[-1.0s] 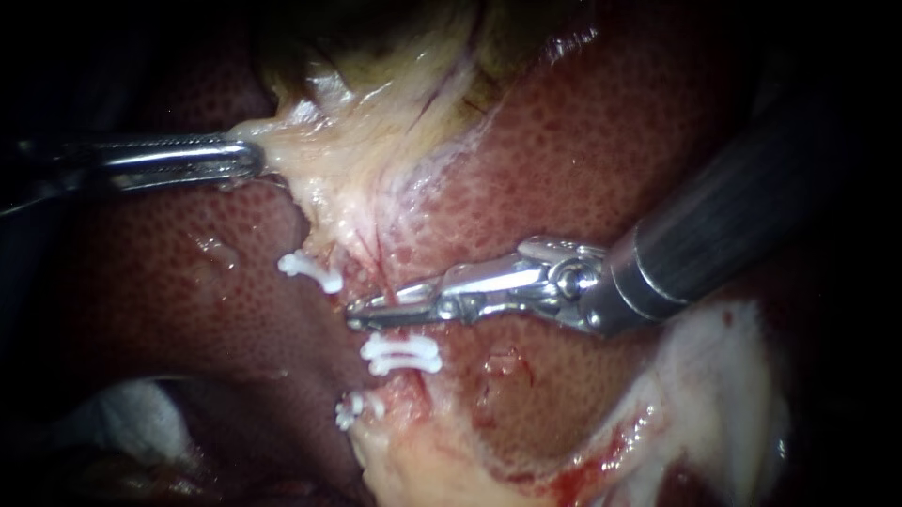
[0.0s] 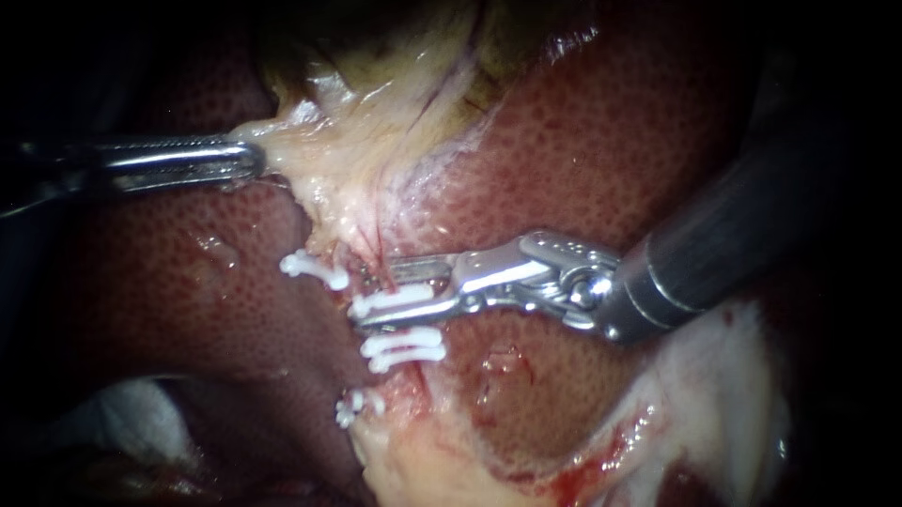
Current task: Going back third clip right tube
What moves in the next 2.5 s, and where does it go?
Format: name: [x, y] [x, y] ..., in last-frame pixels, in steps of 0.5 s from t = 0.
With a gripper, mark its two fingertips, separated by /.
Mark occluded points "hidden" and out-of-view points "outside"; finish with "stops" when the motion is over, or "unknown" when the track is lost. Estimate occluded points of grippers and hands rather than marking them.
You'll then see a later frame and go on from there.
white surgical clip: [390, 299] [390, 300] [393, 300] [403, 299] [428, 300] [444, 300]
green gallbladder with pale neck: [388, 96] [388, 96] [390, 96] [396, 98] [408, 95] [416, 93]
left gripper: [255, 145]/[264, 162] [255, 145]/[264, 162] [257, 147]/[265, 164] [276, 155]/[284, 172] [338, 177]/[346, 193] [375, 190]/[383, 206]
right gripper: [361, 269]/[351, 323] [444, 259]/[445, 327] [514, 252]/[519, 326] [534, 249]/[539, 325] [539, 246]/[545, 323] [543, 245]/[548, 321]

